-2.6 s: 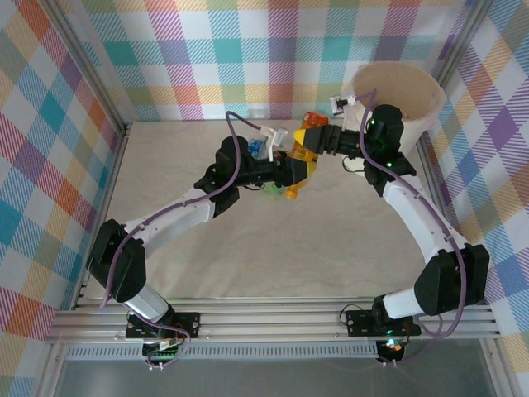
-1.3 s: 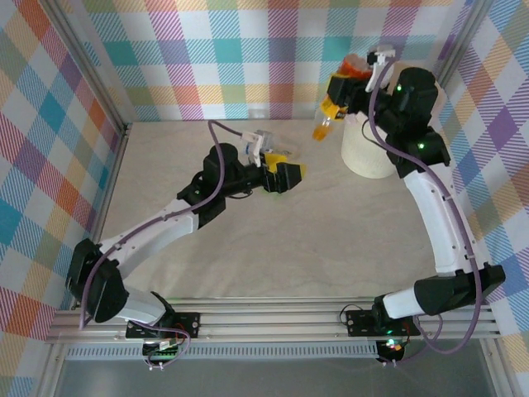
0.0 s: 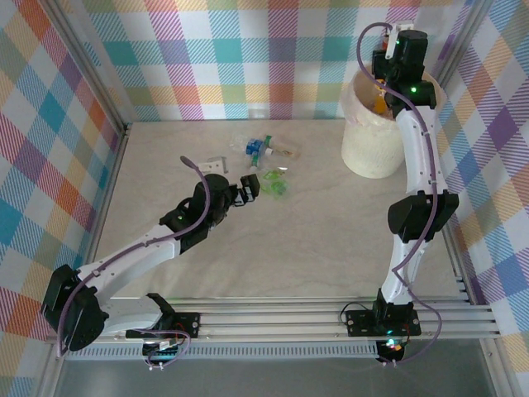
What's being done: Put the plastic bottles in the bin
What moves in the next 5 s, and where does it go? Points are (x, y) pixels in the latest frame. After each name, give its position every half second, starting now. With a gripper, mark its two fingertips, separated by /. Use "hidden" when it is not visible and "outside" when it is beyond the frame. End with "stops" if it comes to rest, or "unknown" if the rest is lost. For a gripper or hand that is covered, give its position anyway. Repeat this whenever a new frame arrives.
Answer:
orange-labelled bottle: (383, 74) hidden hidden hidden hidden (384, 96) stops
lime-green-labelled bottle: (274, 183) (274, 183) (274, 183) (274, 183) (274, 183) (273, 182) (268, 181) (263, 179) (255, 181) (255, 180) (273, 167)
robot's left gripper: (222, 176)/(251, 171) (216, 175)/(246, 169) (216, 178)/(246, 172) (221, 177)/(251, 171) (219, 182)/(247, 172) (209, 191)/(234, 175) (207, 193)/(231, 175) (206, 193)/(230, 175) (205, 194)/(229, 176) (203, 197)/(227, 179) (217, 187)/(241, 173)
robot's right gripper: (385, 52)/(404, 51) (375, 63)/(394, 63) (371, 79)/(400, 80) (381, 84)/(412, 90) (364, 80)/(394, 85) (293, 151)/(315, 141) (271, 189)/(291, 177) (262, 189)/(282, 175) (252, 196)/(271, 182) (250, 187)/(262, 179) (270, 184)/(283, 176)

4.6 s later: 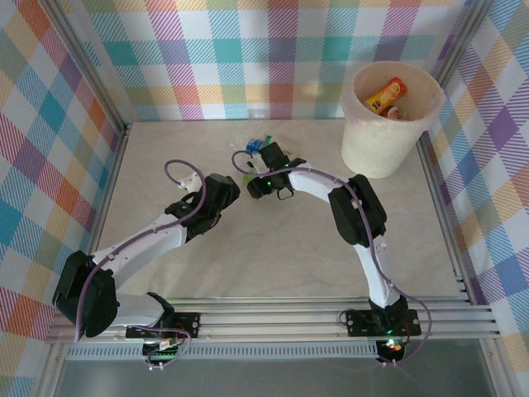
lime-green-labelled bottle: (255, 179) (277, 164) (326, 113) (365, 76) (369, 93) (371, 99) stops
robot's left gripper: (203, 196)/(227, 179) (225, 183)/(249, 170) (245, 171)/(267, 162) (242, 173)/(264, 163) (236, 176)/(258, 166) (237, 179)/(260, 169) (238, 181)/(261, 170) (243, 183)/(265, 171) (240, 186)/(263, 171) (242, 175)/(264, 159) (246, 164)/(260, 148)
robot's right gripper: (253, 188)/(264, 181) (277, 175)/(290, 168) (322, 132)/(336, 130) (369, 82)/(383, 86) (378, 85)/(394, 93) (369, 82)/(392, 92) (368, 94)/(392, 103) (342, 117)/(365, 120) (304, 148)/(327, 145) (303, 158)/(327, 158) (307, 157)/(332, 156)

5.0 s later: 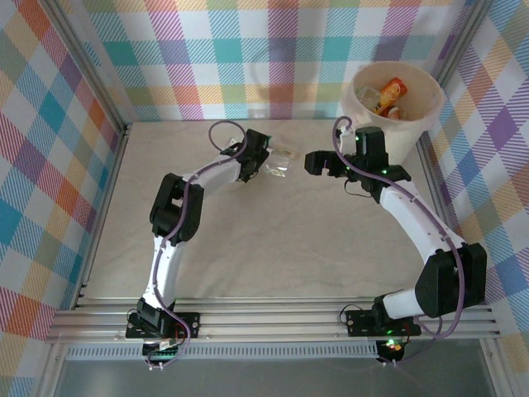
clear bottle with green neck band: (271, 164) (274, 174) (278, 185) (282, 195) (287, 201) (290, 204) (291, 203) (298, 182) (336, 119) (371, 86) (387, 93)
robot's left gripper: (246, 164)/(259, 148) (248, 163)/(257, 149) (253, 167)/(262, 157) (266, 189)/(278, 182) (266, 198)/(278, 191) (266, 199)/(279, 192) (261, 186)/(280, 174) (222, 171)/(246, 154) (210, 183)/(232, 163) (201, 186)/(222, 164) (186, 194)/(206, 171)
robot's right gripper: (307, 157)/(332, 156) (308, 161)/(333, 159) (308, 165)/(332, 162) (296, 184)/(317, 177) (285, 221)/(306, 211) (285, 223)/(302, 212) (289, 220)/(301, 212) (298, 199)/(312, 191) (331, 135)/(349, 131) (366, 96)/(385, 95) (391, 91)/(409, 93)

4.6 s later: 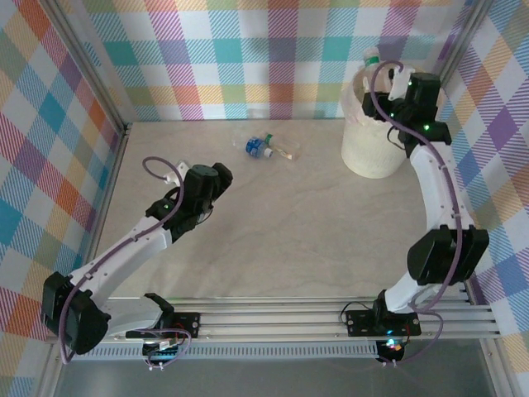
clear bottle with green neck band: (376, 82) (389, 95) (402, 107) hidden hidden (407, 112) stops
clear bottle with green neck band: (281, 146) (281, 146) (281, 146) (281, 146) (281, 146) (281, 146) (281, 146) (282, 149) (283, 152) (294, 156) (307, 141)
robot's left gripper: (198, 187)/(219, 166) (185, 195)/(205, 172) (185, 196)/(205, 173) (192, 199)/(213, 178) (203, 193)/(225, 174) (204, 190)/(227, 172) (206, 191)/(230, 175) (209, 188)/(234, 174) (211, 189)/(236, 176) (224, 188)/(249, 175) (242, 180)/(265, 168)
robot's right gripper: (372, 94)/(390, 94) (394, 92)/(413, 94) (405, 94)/(438, 99) (399, 89)/(435, 94) (335, 105)/(364, 97) (292, 144)/(311, 126) (290, 145)/(304, 126) (287, 156)/(296, 139) (288, 158)/(294, 147) (301, 166)/(310, 154) (311, 154)/(323, 144)

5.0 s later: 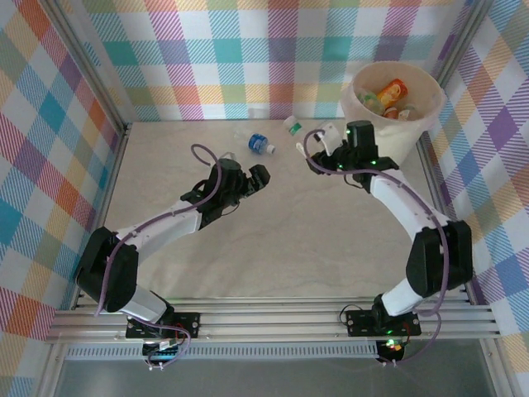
clear bottle with green neck band: (307, 141) (364, 92) (411, 85) (401, 99) stops
blue-labelled water bottle: (253, 141) (255, 140) (252, 143) (250, 147) (250, 147) (252, 144) (252, 144) (250, 146) (245, 147) (243, 147) (246, 164)
robot's left gripper: (242, 180)/(265, 168) (245, 179)/(268, 166) (244, 179)/(267, 166) (241, 182)/(264, 169) (240, 181)/(263, 168) (237, 179)/(261, 166) (231, 152)/(254, 135) (231, 141)/(252, 124) (228, 144)/(248, 128) (227, 143)/(242, 130) (234, 156)/(247, 146)
robot's right gripper: (311, 154)/(323, 144) (363, 106)/(380, 102) (403, 94)/(420, 97) (406, 89)/(435, 97) (398, 93)/(432, 101) (334, 126)/(362, 125) (319, 142)/(343, 143) (320, 142)/(345, 142) (321, 143)/(347, 144) (322, 146)/(347, 146) (320, 158)/(344, 159)

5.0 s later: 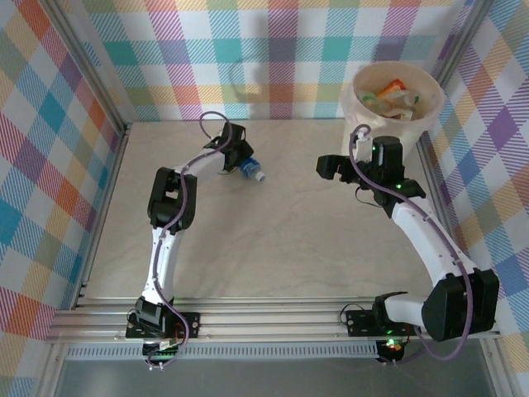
blue-labelled water bottle: (246, 164) (259, 193) (275, 184) (284, 180) (287, 179) (308, 159) (343, 125) (378, 92) (397, 72) (386, 78) (382, 81)
robot's left gripper: (234, 156)/(247, 147) (249, 180)/(262, 172) (271, 164)/(283, 157) (286, 160)/(297, 155) (288, 157)/(298, 152) (282, 158)/(299, 152) (239, 149)/(262, 144) (181, 178)/(209, 164) (159, 192)/(186, 174) (167, 193)/(195, 178) (157, 193)/(185, 176)
robot's right gripper: (319, 159)/(344, 159) (314, 174)/(335, 179) (296, 181)/(311, 180) (284, 189)/(294, 187) (283, 186)/(288, 185) (287, 183)/(295, 183) (305, 159)/(320, 156) (367, 93)/(386, 93) (389, 68)/(407, 74) (382, 61)/(403, 80) (388, 74)/(413, 90)

